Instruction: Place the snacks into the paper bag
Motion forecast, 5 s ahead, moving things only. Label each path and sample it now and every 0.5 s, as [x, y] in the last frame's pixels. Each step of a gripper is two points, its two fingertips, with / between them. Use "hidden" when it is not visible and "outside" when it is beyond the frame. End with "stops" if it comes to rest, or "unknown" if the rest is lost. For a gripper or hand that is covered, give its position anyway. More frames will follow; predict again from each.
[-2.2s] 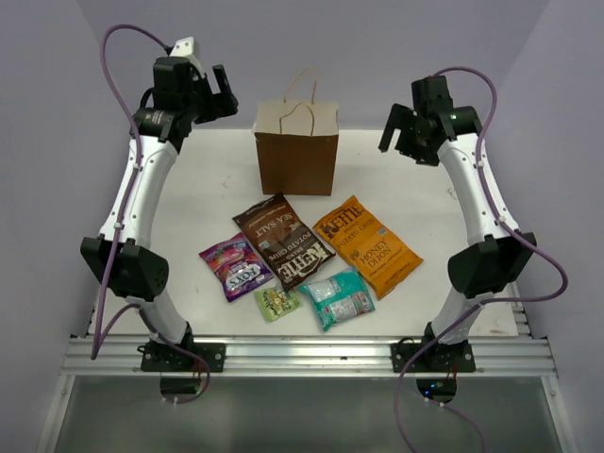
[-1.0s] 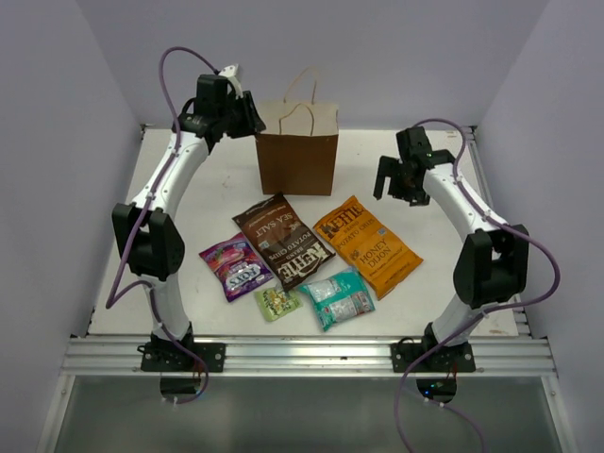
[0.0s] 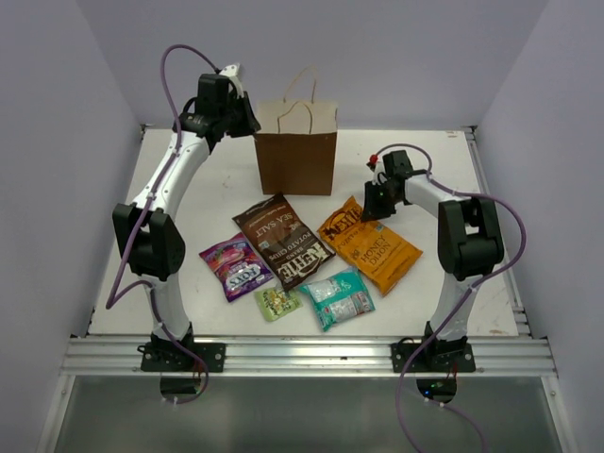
orange Kettle chips bag: [369, 245] [387, 195] [393, 83] [326, 53] [303, 24] [293, 33] [281, 66] [284, 102] [295, 118] [306, 146] [306, 146]
robot's left gripper: [258, 127]/[260, 127] [259, 128]/[259, 128] [262, 128]/[262, 128] [265, 129]/[265, 129] [268, 130]/[268, 130] [270, 132]/[270, 132] [269, 134]/[269, 134] [269, 134]/[269, 134] [272, 128]/[272, 128] stops
robot's right gripper: [363, 221]/[366, 221] [379, 189]/[380, 189] [408, 39]/[409, 40] [319, 39]/[320, 39] outside outside [288, 34]/[289, 34] [282, 84]/[283, 84] [281, 74]/[310, 71] [304, 139]/[333, 124] [290, 230]/[311, 220]

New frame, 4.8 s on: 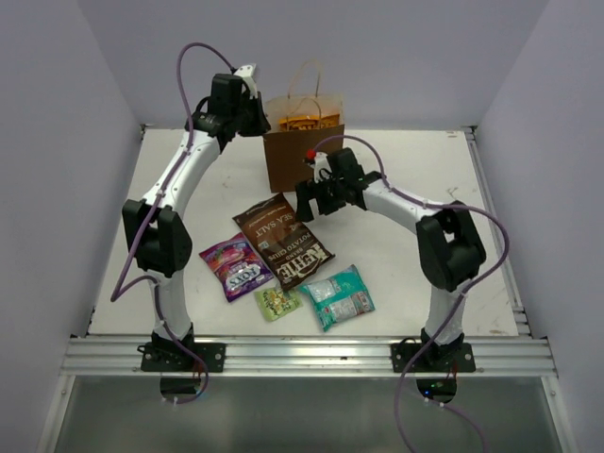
brown Kettle chips bag: [283, 241] [282, 241] [292, 230] [360, 165] [369, 102] [334, 78] [325, 75] [338, 88] [336, 103] [316, 130] [306, 139]
robot's right gripper: [296, 219]/[318, 209] [287, 235]/[304, 226] [296, 233]/[296, 233] [345, 172]/[345, 172] [366, 78]/[366, 78] [333, 53]/[333, 53] [309, 61]/[309, 60] [330, 74]/[331, 73] [334, 81]/[334, 80] [298, 115]/[299, 115] [270, 110]/[297, 86]

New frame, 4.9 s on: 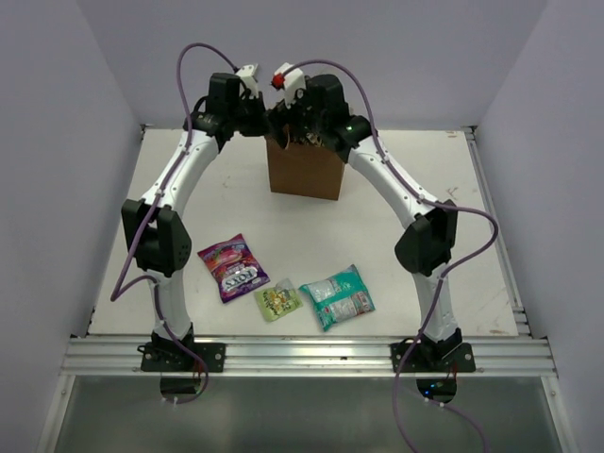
teal snack packet: [337, 297] [337, 297] [337, 297] [337, 298] [336, 298] [330, 228] [329, 137] [311, 106] [297, 120] [300, 137] [306, 146]
robot's right gripper: [270, 131]/[294, 107] [309, 106]/[345, 82] [317, 264]/[341, 247] [312, 296]/[334, 275] [317, 307]/[330, 295] [331, 282]/[332, 282] [351, 116]/[352, 116] [305, 105]/[306, 105] [291, 107]/[292, 106] [297, 157]/[298, 156] [294, 117]/[325, 101]

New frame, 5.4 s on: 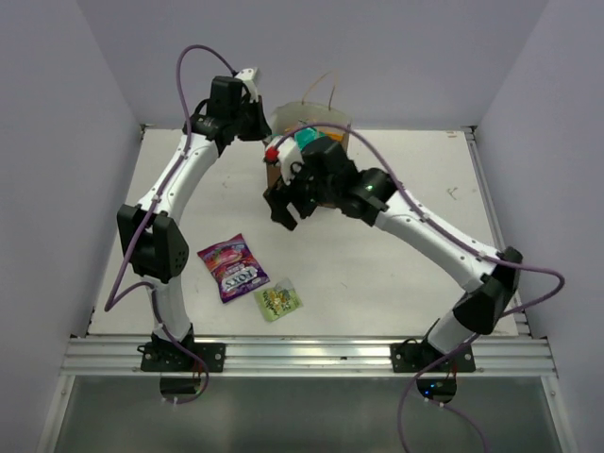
purple Fox's candy bag: [233, 268] [233, 268] [232, 270] [228, 272] [226, 273] [225, 271] [244, 254] [281, 159] [297, 100] [297, 130] [297, 137]
robot's right gripper: [274, 216]/[292, 192] [249, 261]/[262, 242] [236, 273]/[248, 257] [244, 267]/[245, 266] [236, 268]/[253, 246] [230, 272]/[245, 253] [240, 259]/[241, 259] [299, 110]/[300, 109] [310, 97]/[311, 97] [317, 116]/[318, 115] [283, 155]/[307, 140]

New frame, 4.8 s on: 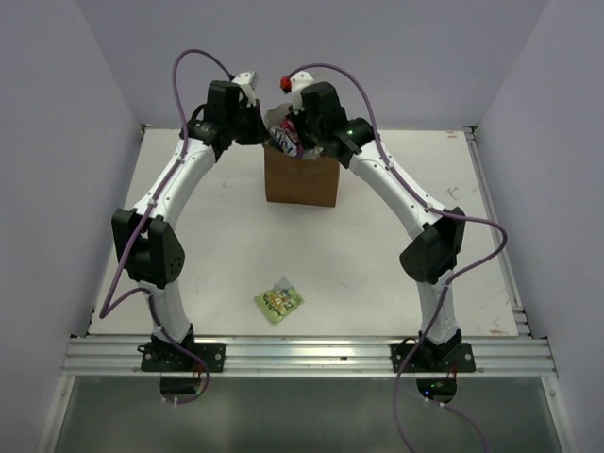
small green snack packet: [278, 301] [278, 301] [278, 301] [278, 301] [278, 301] [277, 299] [285, 216] [297, 115] [284, 150] stops
robot's right gripper: [301, 133]/[302, 132] [281, 134]/[312, 116] [287, 236]/[310, 211] [280, 298]/[297, 272] [270, 319]/[284, 292] [272, 301]/[284, 283] [285, 282]/[286, 281] [297, 102]/[298, 102] [277, 136]/[295, 127] [293, 98]/[327, 85] [328, 127]/[354, 123]

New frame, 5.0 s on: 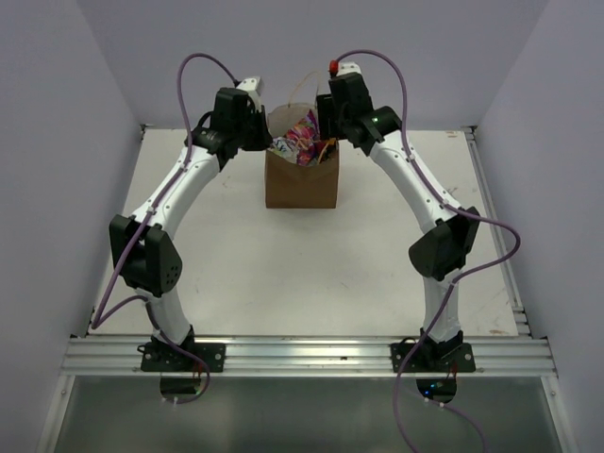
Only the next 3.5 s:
brown paper bag: [302, 157] [302, 157] [303, 159] [304, 184] [308, 208] [308, 215] stops
orange Kettle chips bag: [307, 166] hidden hidden hidden hidden hidden [315, 223] [315, 223]
purple Fox's candy bag: [300, 142] [302, 142] [305, 144] [304, 175] [306, 198] [308, 205] stops
small green snack packet: [283, 149] [284, 149] [285, 153] [282, 187] [284, 209] [282, 219] stops
robot's left gripper: [273, 140]/[273, 140] [272, 140]/[272, 140] [273, 145]/[273, 145] [272, 172]/[272, 172] [274, 192]/[274, 192] [267, 195]/[281, 196] [243, 150]/[277, 151] [186, 111]/[226, 103]
robot's right gripper: [328, 129]/[353, 125] [332, 142]/[341, 140] [337, 150]/[338, 150] [337, 180]/[337, 180] [346, 204]/[346, 204] [342, 211]/[359, 208] [345, 164]/[372, 161] [378, 138]/[412, 138]

